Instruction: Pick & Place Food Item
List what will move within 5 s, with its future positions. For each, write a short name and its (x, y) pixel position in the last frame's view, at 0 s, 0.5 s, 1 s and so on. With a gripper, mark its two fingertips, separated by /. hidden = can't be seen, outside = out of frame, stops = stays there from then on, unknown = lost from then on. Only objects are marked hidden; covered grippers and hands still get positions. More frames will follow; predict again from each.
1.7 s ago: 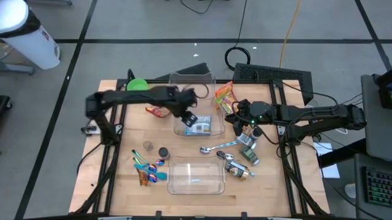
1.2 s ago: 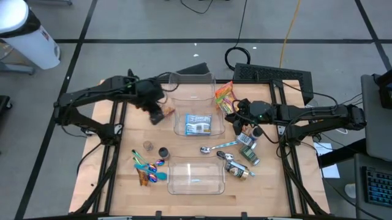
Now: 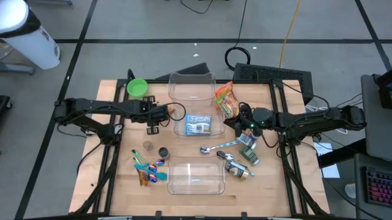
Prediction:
red snack bag: (160, 110) (161, 109) (163, 113) (163, 122) (164, 125) (164, 125) (164, 125) (163, 124) (163, 124) (164, 119) (180, 111)
robot's left gripper: (156, 111)/(156, 118) (154, 109)/(155, 113) (157, 116)/(157, 116) (160, 102)/(160, 102) (159, 102)/(161, 105) (155, 121)/(158, 129) (160, 128)/(163, 136) (158, 128)/(161, 136) (159, 130)/(159, 130) (153, 119)/(153, 119) (174, 104)/(174, 104)

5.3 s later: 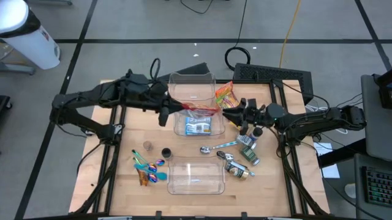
red snack bag: (199, 110) (212, 115) (215, 108) (217, 107) (217, 107) (217, 106) (214, 105) (211, 108) (208, 112) (205, 116) (200, 118)
robot's left gripper: (187, 107)/(187, 107) (201, 112)/(201, 112) (203, 102)/(203, 102) (204, 103)/(204, 103) (206, 106)/(206, 106) (204, 106)/(204, 106) (201, 102)/(201, 102) (202, 109)/(202, 109) (201, 115)/(201, 115) (195, 116)/(195, 116) (191, 121)/(191, 121)
robot's right gripper: (223, 113)/(223, 110) (224, 111)/(224, 103) (223, 113)/(223, 105) (226, 110)/(226, 102) (227, 109)/(226, 102) (227, 106)/(227, 105) (226, 105)/(226, 105) (222, 108)/(222, 108) (220, 111)/(220, 111) (214, 116)/(214, 116) (209, 116)/(209, 116)

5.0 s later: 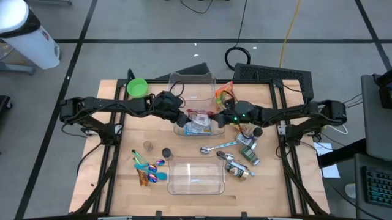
robot's left gripper: (191, 121)/(191, 121) (188, 121)/(188, 121) (187, 121)/(189, 121) (189, 118)/(193, 120) (195, 111)/(198, 114) (194, 111)/(198, 114) (194, 109)/(197, 113) (194, 105)/(198, 110) (198, 109)/(200, 112) (198, 116)/(200, 119) (184, 100)/(185, 103)
robot's right gripper: (209, 116)/(209, 116) (205, 116)/(205, 116) (208, 116)/(208, 116) (209, 117)/(209, 117) (208, 116)/(208, 116) (205, 114)/(207, 113) (201, 106)/(203, 104) (202, 108)/(204, 106) (206, 107)/(208, 105) stops

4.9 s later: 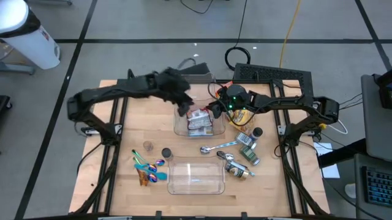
small clear spice jar: (148, 146) (148, 146) (148, 146) (148, 146) (148, 146) hidden hidden hidden hidden hidden (162, 110)
robot's left gripper: (192, 100)/(193, 104) (158, 117)/(159, 121) (144, 133)/(146, 136) (150, 129)/(153, 136) (145, 133)/(149, 144) (147, 138)/(150, 149) (147, 141)/(148, 151) (147, 142)/(148, 149) (150, 140)/(151, 146) (152, 126)/(154, 133) (161, 108)/(163, 116)

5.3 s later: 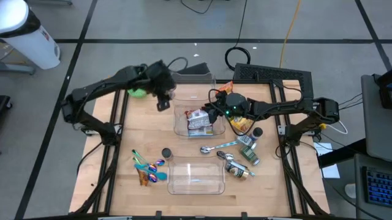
robot's left gripper: (170, 91)/(171, 99) (174, 84)/(176, 91) (172, 84)/(173, 90) (179, 86)/(179, 93) (179, 89)/(182, 95) (180, 91)/(183, 97) (181, 89)/(183, 95) (181, 93)/(183, 99) (182, 95)/(184, 101) (182, 94)/(184, 101) (183, 86)/(186, 94)

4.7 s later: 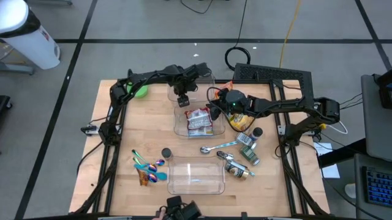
robot's left gripper: (181, 93)/(184, 101) (184, 83)/(187, 91) (178, 80)/(179, 88) (160, 102)/(161, 109) (167, 122)/(165, 127) (165, 134)/(163, 138) (141, 137)/(142, 146) (142, 142)/(143, 151) (142, 151)/(141, 160) (145, 152)/(143, 162) (144, 154)/(141, 164)
robot's right gripper: (206, 105)/(209, 102) (206, 105)/(209, 102) (208, 100)/(211, 98) (210, 94)/(213, 91) (209, 92)/(212, 90) (209, 97)/(211, 94) (210, 101)/(213, 99) (206, 112)/(208, 109) (206, 129)/(206, 125) (205, 126)/(206, 122) (206, 124)/(206, 120)

